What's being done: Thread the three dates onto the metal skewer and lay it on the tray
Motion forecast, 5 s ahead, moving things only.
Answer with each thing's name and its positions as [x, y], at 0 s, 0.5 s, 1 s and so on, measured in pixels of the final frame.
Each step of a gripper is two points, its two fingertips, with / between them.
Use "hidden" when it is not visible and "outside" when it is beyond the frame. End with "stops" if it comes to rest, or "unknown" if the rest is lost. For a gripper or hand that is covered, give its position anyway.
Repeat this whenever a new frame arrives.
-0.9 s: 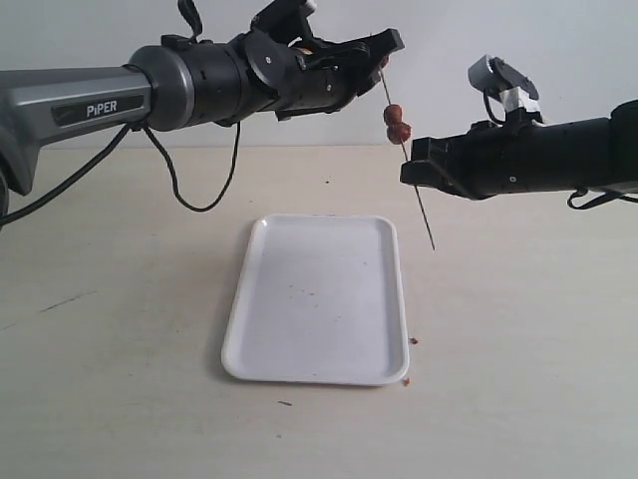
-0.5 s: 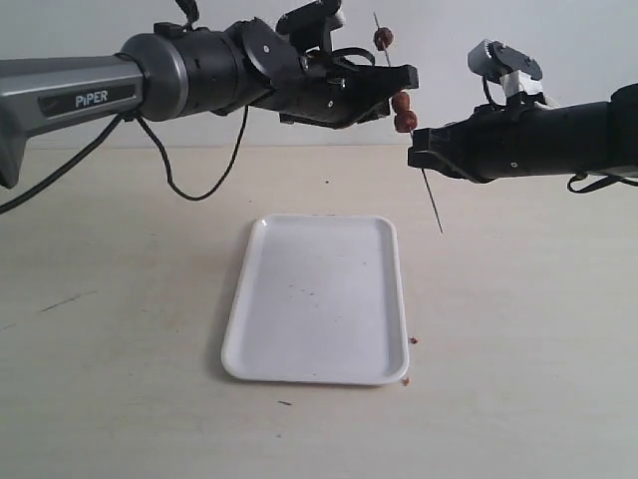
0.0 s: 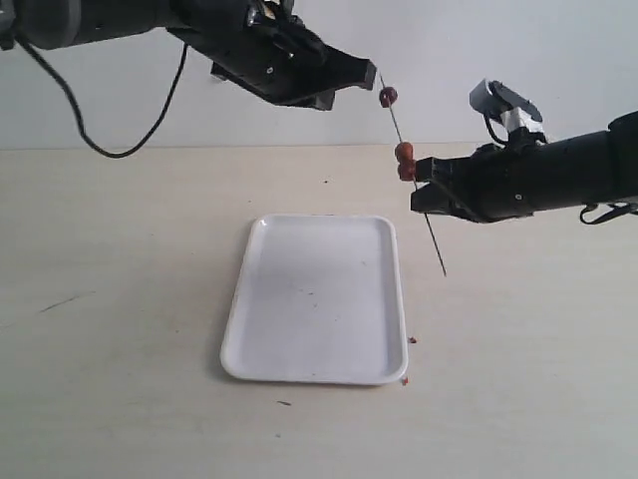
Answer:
thin metal skewer: [413, 175] [352, 308] [346, 302] [346, 300] [344, 300] [337, 308] [333, 321] stops
dark red date: [388, 96] [346, 229] [337, 223] [333, 225] [327, 229] [312, 233] [297, 238] stops
dark red date: [404, 153] [349, 278] hidden hidden hidden [327, 280] [319, 291] stops
dark red date: [408, 171] hidden hidden hidden hidden hidden hidden [329, 305] stops
robot's left gripper: [328, 100]/[329, 100] [229, 107]/[230, 107] [143, 93]/[144, 93] [137, 90]/[138, 90] [137, 91]/[138, 92] [138, 103]/[140, 103] [135, 105]/[136, 105] outside outside outside outside
robot's right gripper: [408, 204]/[410, 204] [341, 332]/[343, 332] [310, 308]/[345, 319] [300, 311]/[338, 323] [303, 313]/[342, 323] [302, 326]/[341, 325] [311, 308]/[347, 306] [379, 134]/[380, 134] [606, 82]/[607, 82] outside outside

